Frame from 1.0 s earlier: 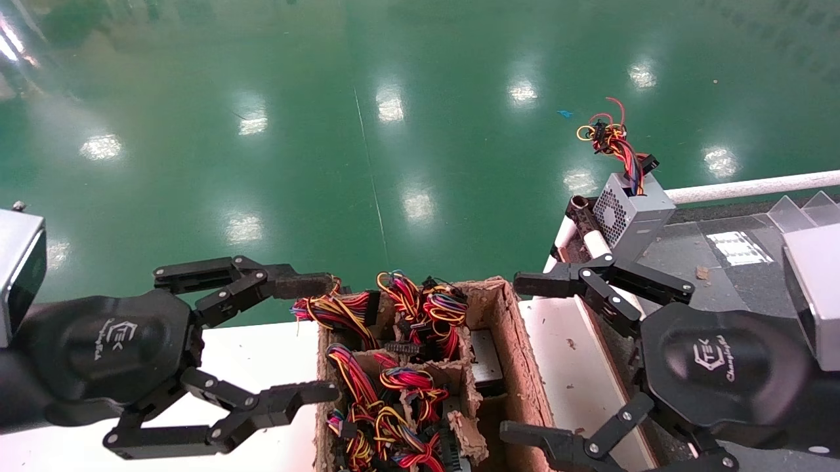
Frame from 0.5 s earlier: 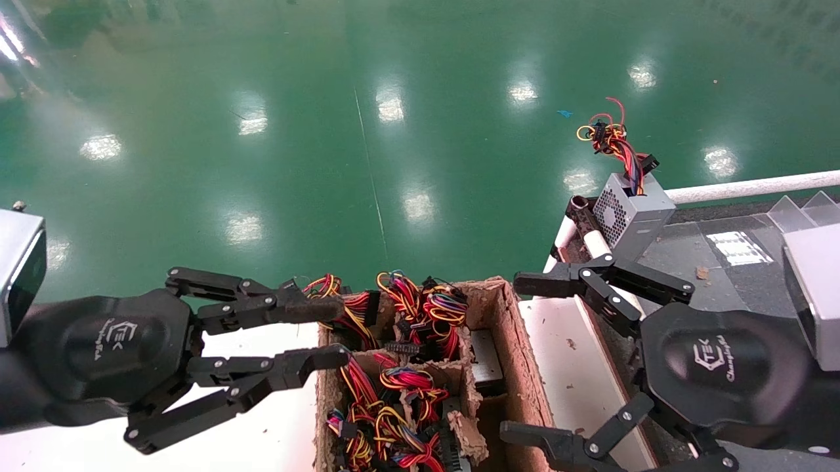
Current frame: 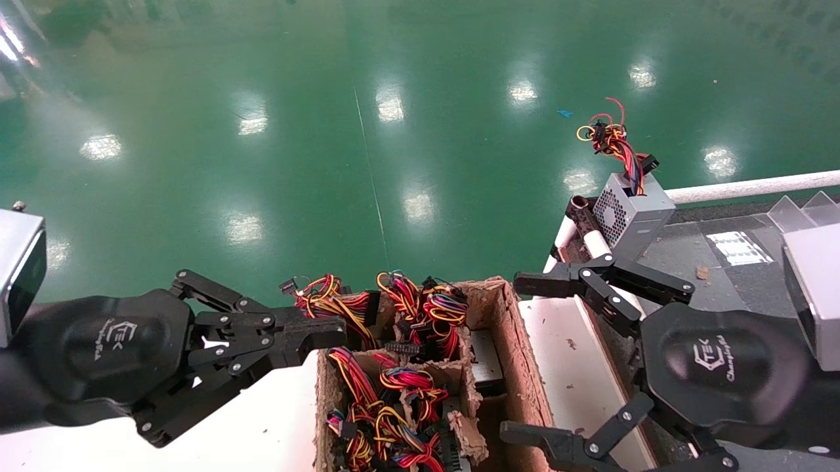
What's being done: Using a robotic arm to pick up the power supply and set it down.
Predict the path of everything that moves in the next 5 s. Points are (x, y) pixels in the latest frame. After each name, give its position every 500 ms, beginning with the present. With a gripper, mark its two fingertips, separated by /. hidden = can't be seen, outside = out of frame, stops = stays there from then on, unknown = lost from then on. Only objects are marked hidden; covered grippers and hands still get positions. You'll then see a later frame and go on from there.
grey power supply with colored wires: (461, 346) (461, 346) (461, 346) (461, 346) (461, 346) (482, 285) (567, 209) (748, 108) (752, 181) (721, 207) (692, 196)
robot's left gripper: (346, 341)/(346, 325) (346, 339)/(346, 326) (344, 359)/(343, 309) (331, 393)/(331, 285) (319, 412)/(322, 273) stops
robot's right gripper: (507, 426)/(514, 310) (512, 383)/(527, 304) (482, 359)/(501, 304) (455, 333)/(470, 290) (449, 312)/(457, 291) (462, 239)/(465, 232) (578, 33)/(583, 24) outside outside (772, 117)/(778, 111) (728, 106)/(733, 101)

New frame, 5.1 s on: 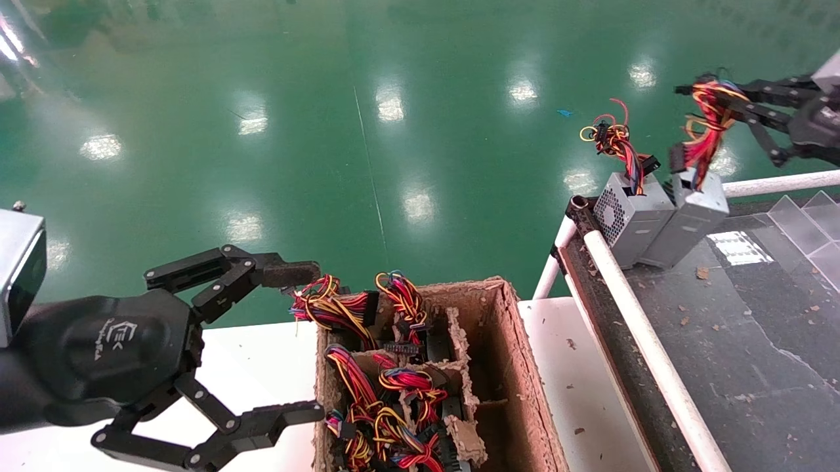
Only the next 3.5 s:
grey power supply with colored wires: (688, 195) (676, 195) (663, 198) stops
robot's right gripper: (719, 105)/(724, 99) (696, 110)/(701, 104) (694, 125)/(706, 112) (672, 123)/(702, 92) (626, 162)/(661, 113) (577, 224)/(606, 161) (528, 333)/(545, 244) (504, 449)/(509, 323)

